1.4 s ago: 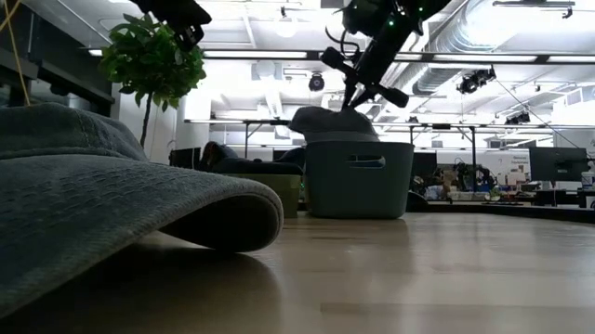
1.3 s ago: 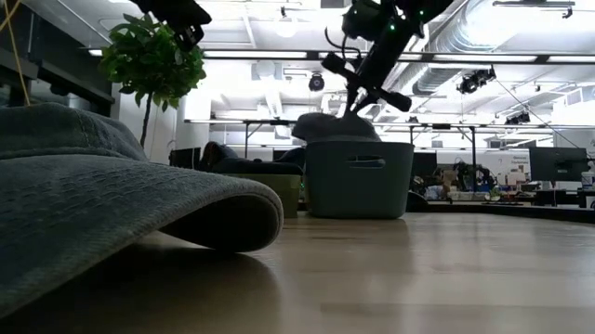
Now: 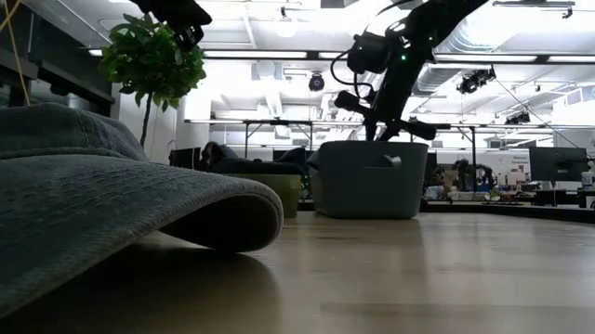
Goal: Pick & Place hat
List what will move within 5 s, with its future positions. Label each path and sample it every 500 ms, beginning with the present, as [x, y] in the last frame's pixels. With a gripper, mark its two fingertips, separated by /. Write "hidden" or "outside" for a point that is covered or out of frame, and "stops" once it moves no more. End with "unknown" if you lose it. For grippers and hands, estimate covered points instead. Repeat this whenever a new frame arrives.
light grey cap: [354, 167] [360, 170] [365, 174] stops
grey-green plastic basket: [368, 180] [372, 180] [377, 179] stops
robot's left gripper: [211, 10]/[211, 10] [210, 10]/[210, 10] [209, 10]/[209, 10] [208, 11]/[208, 11] [207, 11]/[207, 11] [202, 9]/[202, 9] outside outside [123, 16]/[123, 15] [87, 59]/[87, 59] [91, 124]/[94, 98]
robot's right gripper: [365, 157]/[365, 157] [370, 159]/[370, 159] [370, 174]/[370, 174] [369, 174]/[371, 174] [360, 156]/[375, 161] [362, 99]/[375, 108] [365, 48]/[376, 59] [369, 24]/[379, 38] [388, 1]/[394, 20] outside/[406, 10] outside/[415, 11]

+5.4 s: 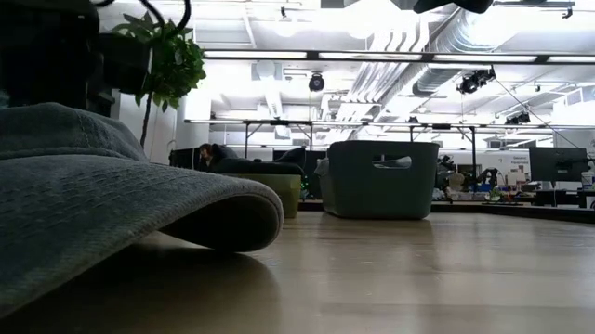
grey denim baseball cap: [98, 190] [99, 191] [99, 191] [99, 191] [99, 191] [103, 191] [111, 192] [115, 193] [149, 182] [238, 156] [278, 150]
robot's left gripper: [87, 163]/[87, 135] [80, 194]/[81, 153] [103, 182]/[99, 139] [111, 171]/[104, 127] [110, 172]/[102, 127] [112, 137]/[94, 78] [119, 121]/[106, 80] [116, 97]/[116, 96] [159, 60]/[159, 60] [255, 36]/[255, 36] [272, 41]/[272, 41]
robot's right gripper: outside/[416, 10] outside/[419, 12] outside/[419, 16] [410, 5]/[413, 23] [405, 4]/[409, 22] [405, 3]/[408, 21] [404, 2]/[408, 20] [404, 2]/[408, 20] outside/[404, 8] [370, 2]/[371, 27] [353, 22]/[353, 50]

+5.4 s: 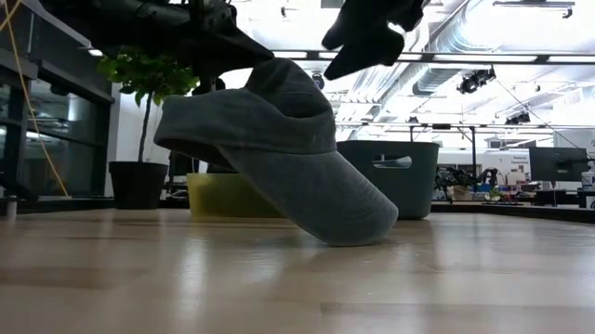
grey denim baseball cap: [280, 150] [280, 150] [277, 148] [279, 142] [305, 122] [331, 102] [352, 67] [354, 54] [353, 85] [346, 121] [351, 146]
robot's left gripper: [273, 43]/[273, 43] [274, 43]/[274, 43] [274, 40]/[274, 40] [274, 40]/[274, 40] [275, 45]/[275, 36] [271, 16]/outside [232, 4]/outside [231, 4]/outside [233, 4]/outside [233, 8]/outside [232, 8]/outside
robot's right gripper: [327, 45]/[327, 75] [300, 68]/[307, 97] [286, 83]/[296, 116] [289, 95]/[293, 108] [292, 103]/[293, 103] [318, 113]/[318, 113] [360, 52]/[360, 53] [373, 36]/[373, 36] [375, 68]/[375, 68] [357, 107]/[357, 107] [376, 125]/[376, 125]

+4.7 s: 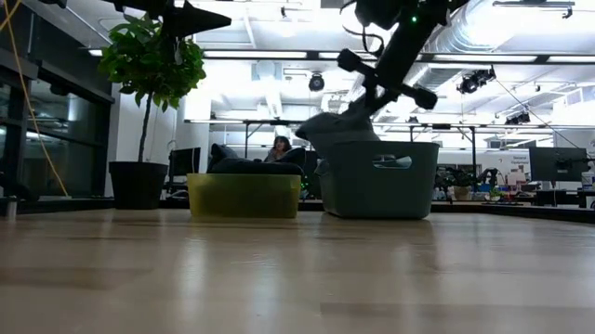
grey denim baseball cap: [342, 135] [357, 153] [366, 161] stops
robot's left gripper: [233, 8]/outside [232, 8]/outside [232, 9]/outside [232, 9]/outside [232, 8]/outside [231, 8]/outside [232, 6]/outside [233, 6]/outside [233, 3]/outside outside [183, 5]/outside
robot's right gripper: [363, 117]/[363, 117] [378, 133]/[378, 133] [383, 153]/[383, 153] [378, 149]/[386, 153] [379, 128]/[391, 134] [379, 97]/[390, 105] [385, 54]/[392, 64] [410, 56]/[415, 66] [439, 60]/[440, 74] [455, 39]/[455, 53] [460, 32]/[460, 46]

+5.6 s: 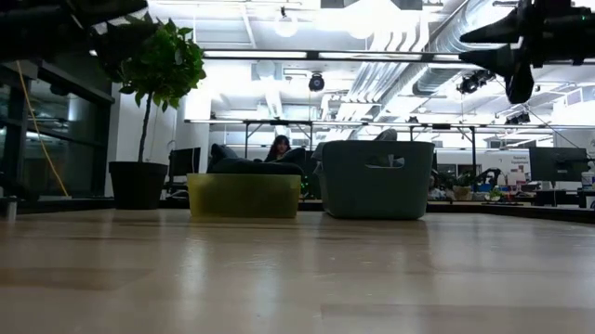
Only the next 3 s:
robot's left gripper: [161, 16]/outside [158, 27]/[148, 6] [155, 28]/[142, 6] [151, 22]/[135, 2] [148, 71]/[131, 56] [146, 84]/[128, 70] [146, 83]/[128, 70]
robot's right gripper: [459, 40]/[458, 55] [464, 40]/[460, 56] [466, 76]/[460, 86] [470, 58]/[461, 69] [479, 85]/[467, 94] stops

